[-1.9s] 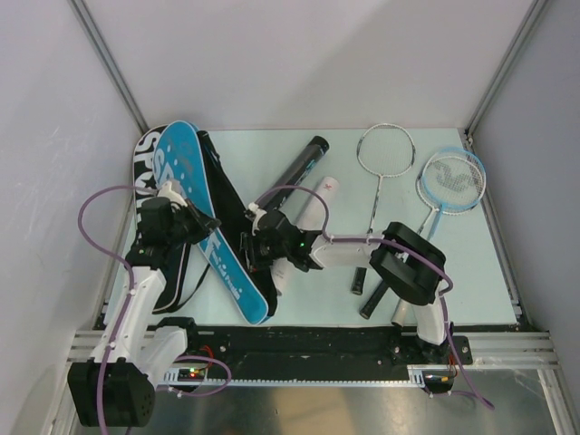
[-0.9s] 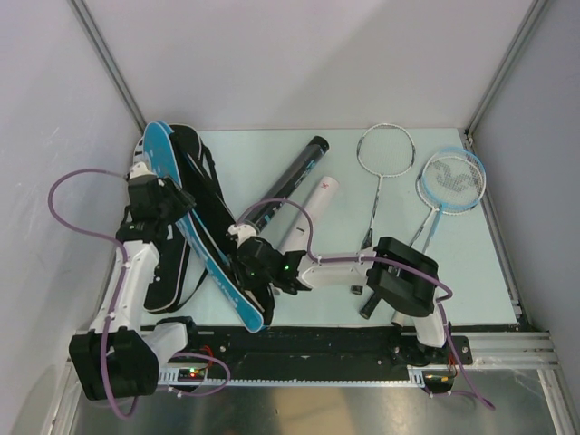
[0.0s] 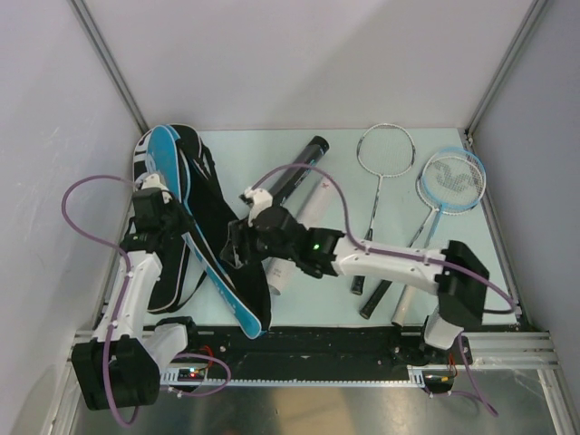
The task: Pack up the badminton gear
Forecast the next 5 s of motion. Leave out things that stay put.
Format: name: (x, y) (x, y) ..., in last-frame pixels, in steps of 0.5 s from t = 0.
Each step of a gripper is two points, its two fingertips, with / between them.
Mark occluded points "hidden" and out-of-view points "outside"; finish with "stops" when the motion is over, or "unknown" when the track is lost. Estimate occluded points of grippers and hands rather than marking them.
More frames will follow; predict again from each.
blue racket bag: (208, 228) (217, 236) stops
blue badminton racket: (435, 224) (435, 224) (435, 224) (435, 224) (435, 224) (438, 226) (433, 215) (399, 210) (391, 208) stops
robot's right gripper: (223, 254)/(240, 247) (314, 217)/(333, 225) (405, 257)/(421, 269) (409, 263)/(425, 274) (409, 268)/(421, 276) (415, 272)/(421, 275) (416, 252)/(422, 256) (391, 250)/(397, 253) (378, 251)/(388, 255) (380, 253)/(385, 255) (384, 237)/(391, 239)

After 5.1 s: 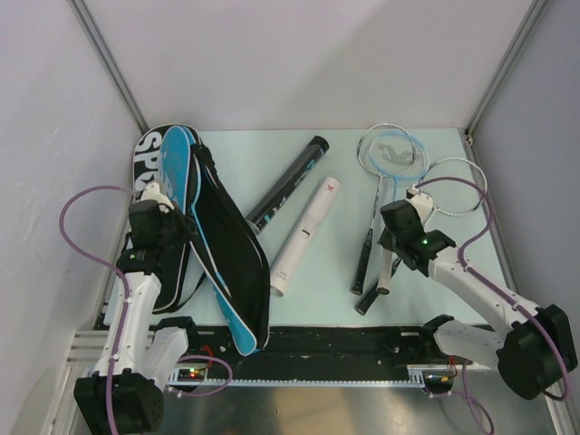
blue racket bag: (219, 237) (219, 237) (219, 237) (219, 237) (219, 237) (217, 236) (202, 231) (203, 232) (210, 236) (218, 242) (218, 242)
blue badminton racket: (393, 202) (394, 195) (367, 185) (294, 198) (265, 233) (252, 246) (216, 242) (213, 237) (215, 237) stops
robot's left gripper: (194, 223)/(194, 223) (194, 223)/(194, 223) (193, 223)/(193, 223) (194, 223)/(194, 223) (195, 222)/(195, 222) (197, 221)/(197, 221) (202, 222)/(202, 222) (206, 222)/(206, 222) (212, 226)/(212, 226) stops
robot's right gripper: (385, 236)/(392, 238) (391, 225)/(397, 228) (371, 223)/(378, 223) (318, 249)/(325, 245) (304, 286)/(310, 280) (290, 292)/(296, 287) (251, 283)/(255, 277) (248, 276)/(252, 271) (240, 268)/(245, 262) (228, 279)/(242, 264) (243, 281)/(255, 272)

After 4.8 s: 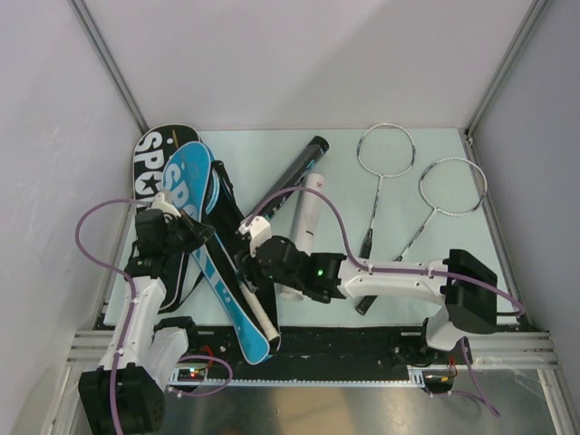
robot's left gripper: (213, 229)/(213, 229) (213, 228)/(213, 228) (214, 228)/(214, 228) (214, 228)/(214, 228) (212, 232)/(219, 226) (212, 231)/(223, 220) (213, 229)/(224, 216) (188, 220)/(203, 207) (157, 210)/(173, 192) (154, 200)/(169, 183) (141, 180)/(158, 158)
robot's right gripper: (238, 276)/(250, 265) (245, 293)/(254, 287) (238, 298)/(244, 294) (242, 269)/(262, 260) (239, 264)/(258, 251) (243, 260)/(262, 249) (238, 258)/(256, 249) (240, 259)/(256, 252) (244, 258)/(245, 257) (239, 258)/(239, 258) (237, 251)/(237, 251)

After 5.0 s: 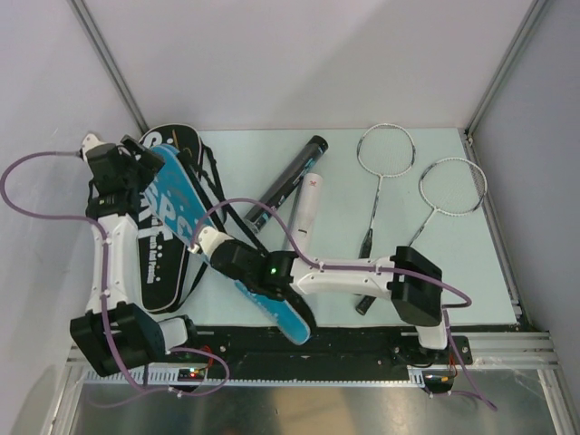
blue racket bag: (220, 237) (220, 247) (226, 253) (233, 258) (237, 264) (241, 265) (246, 261) (251, 254) (264, 267) (268, 271) (268, 271)
white shuttlecock tube: (300, 236) (317, 236) (316, 235) (310, 235) (314, 235) (316, 235) (319, 233) (322, 228) stops
robot's left gripper: (141, 178)/(158, 156) (136, 180)/(149, 157) (126, 200)/(137, 176) (128, 202)/(138, 177) (142, 205)/(148, 187) (143, 208)/(150, 189) (144, 197)/(144, 197) (141, 193)/(141, 193) (151, 206)/(151, 206) stops
robot's right gripper: (237, 249)/(237, 249) (243, 261)/(243, 261) (242, 276)/(242, 276) (260, 279)/(260, 279) (258, 284)/(258, 284) (259, 289)/(259, 289) (267, 281)/(267, 281) (273, 260)/(274, 259) (245, 259)/(254, 244) (233, 247)/(242, 234) (234, 247)/(239, 239)

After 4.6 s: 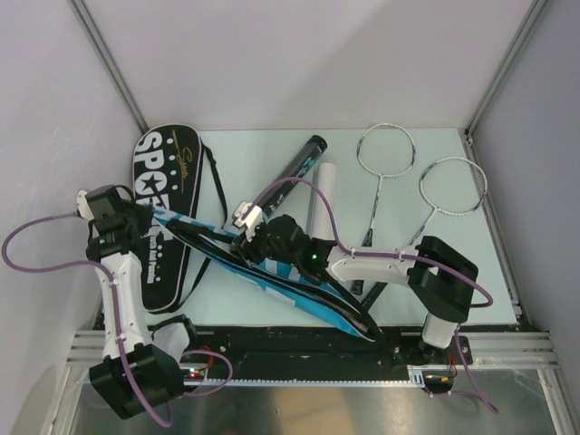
robot's right gripper: (231, 249)/(240, 237) (238, 243)/(238, 242) (229, 243)/(229, 243) (204, 285)/(204, 285) (216, 268)/(216, 268) (225, 218)/(225, 218) (230, 213)/(230, 213) (228, 230)/(235, 224) (218, 225)/(225, 210) (200, 243)/(202, 228) (196, 239)/(197, 227)

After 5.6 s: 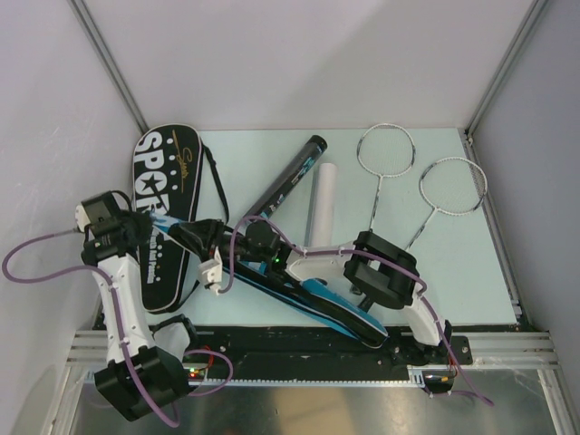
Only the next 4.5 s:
robot's left gripper: (153, 219)/(153, 219) (153, 220)/(153, 220) (154, 220)/(154, 220) (154, 221)/(154, 221) (154, 223)/(154, 223) (152, 227)/(152, 227) stops
robot's right gripper: (181, 233)/(180, 226) (178, 237)/(176, 232) (179, 241)/(178, 233) (186, 253)/(182, 240) (178, 247)/(173, 235) (171, 256)/(166, 243) (176, 255)/(171, 243) (182, 257)/(177, 243) (194, 268)/(195, 240) (209, 272)/(211, 255)

